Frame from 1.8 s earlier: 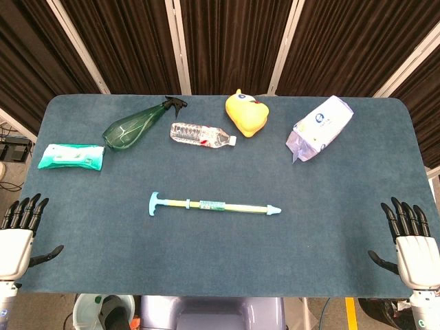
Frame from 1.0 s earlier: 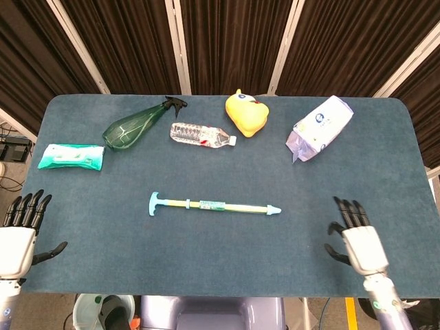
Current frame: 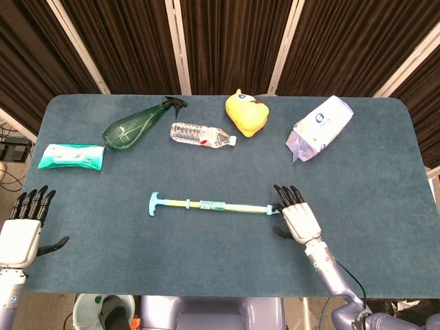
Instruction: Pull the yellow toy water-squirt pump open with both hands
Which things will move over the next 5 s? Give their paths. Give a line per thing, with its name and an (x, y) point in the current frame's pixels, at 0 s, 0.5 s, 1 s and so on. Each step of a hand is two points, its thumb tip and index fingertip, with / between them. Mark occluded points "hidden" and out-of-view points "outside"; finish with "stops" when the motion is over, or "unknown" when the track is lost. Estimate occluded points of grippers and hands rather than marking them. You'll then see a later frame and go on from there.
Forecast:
yellow and blue toy water pump: (214, 206) (213, 206) (213, 207) (212, 207) (212, 207) (213, 207) (215, 206) (221, 204) (225, 202) (228, 201) (230, 201)
left hand: (69, 237)/(55, 190) (67, 234)/(52, 188) (67, 233)/(52, 186) (71, 234)/(58, 188) (94, 230)/(86, 194) (135, 218)/(133, 199) (152, 208)/(151, 188) (164, 207)/(162, 188) (178, 206)/(177, 188) (179, 205)/(178, 190) (177, 201)/(175, 192)
right hand: (275, 228)/(273, 210) (266, 221)/(265, 202) (258, 219)/(258, 205) (257, 217)/(257, 205) (257, 217)/(256, 206) (258, 216)/(258, 205) (261, 214)/(261, 204) (265, 213)/(265, 202) (269, 212)/(269, 201) (272, 212)/(272, 201) (276, 210)/(276, 199)

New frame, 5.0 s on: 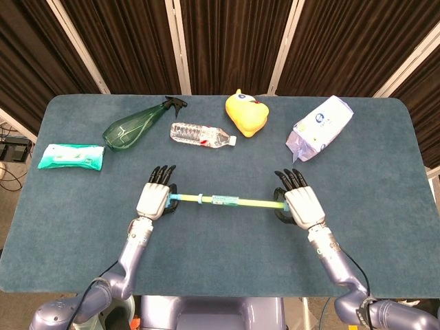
yellow and blue toy water pump: (230, 201) (231, 199) (232, 198) (233, 197) (234, 195) (235, 196) (237, 196) (238, 196) (242, 197) (247, 202) (247, 208)
left hand: (177, 201)/(175, 192) (173, 202)/(172, 192) (168, 203)/(167, 193) (162, 204)/(160, 194) (150, 206)/(148, 197) (142, 210)/(140, 200) (137, 212)/(134, 203) (134, 214)/(132, 205) (142, 214)/(136, 191) (155, 213)/(144, 170) (152, 215)/(140, 171)
right hand: (276, 210)/(276, 199) (280, 206)/(281, 195) (286, 203)/(289, 192) (294, 200)/(298, 188) (308, 195)/(311, 183) (317, 192)/(321, 180) (328, 188)/(330, 176) (334, 186)/(336, 174) (333, 192)/(336, 180) (332, 208)/(333, 182) (334, 218)/(337, 173)

